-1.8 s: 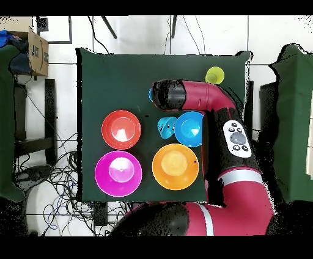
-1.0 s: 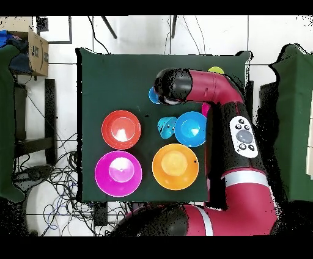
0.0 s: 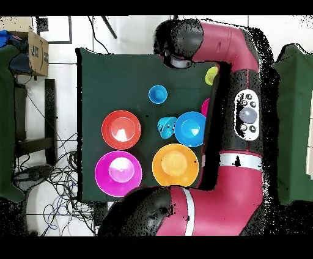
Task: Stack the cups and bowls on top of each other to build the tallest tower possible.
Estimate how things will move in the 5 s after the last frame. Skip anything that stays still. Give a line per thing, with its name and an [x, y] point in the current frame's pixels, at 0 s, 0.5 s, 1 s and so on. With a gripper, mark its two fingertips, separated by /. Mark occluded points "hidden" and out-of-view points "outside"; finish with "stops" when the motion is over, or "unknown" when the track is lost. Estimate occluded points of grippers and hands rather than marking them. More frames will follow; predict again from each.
gripper: [172, 53]/[183, 54] [184, 38]/[196, 40] [191, 40]/[202, 41] [198, 48]/[209, 49] [205, 52]/[215, 53] [208, 56]/[218, 58] [206, 67]/[215, 68] [204, 73]/[213, 75] [205, 74]/[214, 75] [204, 77]/[213, 78] [208, 78]/[208, 78]

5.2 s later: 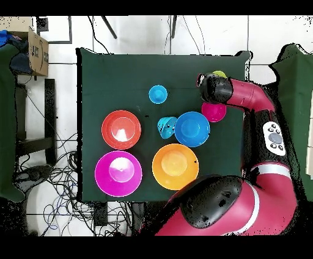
lime green cup: [218, 80] hidden hidden hidden hidden [197, 68] [191, 69] [184, 75] [176, 82] [172, 85] hidden
gripper: [208, 77]/[208, 77] [203, 78]/[203, 78] [194, 78]/[194, 78] [193, 71]/[193, 71] [192, 65]/[192, 65] [189, 64]/[189, 64] [181, 61]/[181, 61] [176, 68]/[176, 68] [171, 74]/[171, 74] [168, 79]/[168, 79] [168, 81]/[168, 81]

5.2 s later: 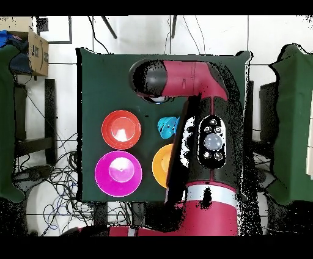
gripper: [168, 82]/[168, 82] [162, 85]/[162, 85] [160, 84]/[160, 84] [159, 83]/[159, 83] [158, 84]/[158, 84] [156, 85]/[156, 85] [156, 85]/[156, 85] [153, 85]/[153, 85] [154, 88]/[154, 88] [155, 91]/[155, 91] [154, 92]/[154, 92]

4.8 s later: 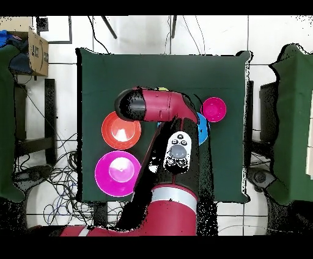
gripper: [155, 91]/[155, 91] [154, 92]/[154, 92] [153, 92]/[153, 92] [153, 93]/[153, 93] [152, 94]/[152, 94] [149, 94]/[149, 94] [149, 94]/[149, 94] [149, 95]/[149, 95] [149, 95]/[149, 95] [149, 95]/[149, 95] [149, 92]/[151, 93]

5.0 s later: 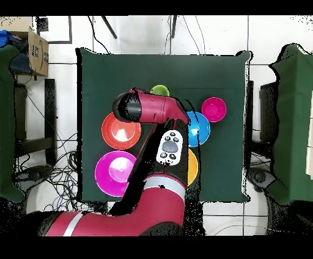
gripper: [149, 92]/[151, 93] [146, 92]/[155, 95] [147, 87]/[156, 90] [148, 83]/[157, 86] [149, 82]/[158, 86] [149, 80]/[159, 83] [155, 83]/[165, 87] [166, 90]/[176, 95] [171, 107]/[180, 113] [168, 126]/[177, 131] [171, 136]/[179, 141]

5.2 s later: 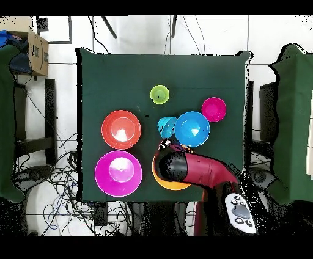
orange bowl: [176, 167] [176, 167] [176, 167] [176, 167] [176, 167] [176, 167] [176, 167] [176, 167] [176, 169] [177, 174] [178, 175]
gripper: [171, 140]/[180, 145] [165, 148]/[174, 152] [157, 146]/[166, 149] [155, 141]/[164, 144] [157, 133]/[166, 136] [157, 130]/[166, 133] [155, 131]/[164, 133] [153, 133]/[162, 136] [156, 139]/[165, 141] [158, 141]/[166, 143] [158, 139]/[166, 140]

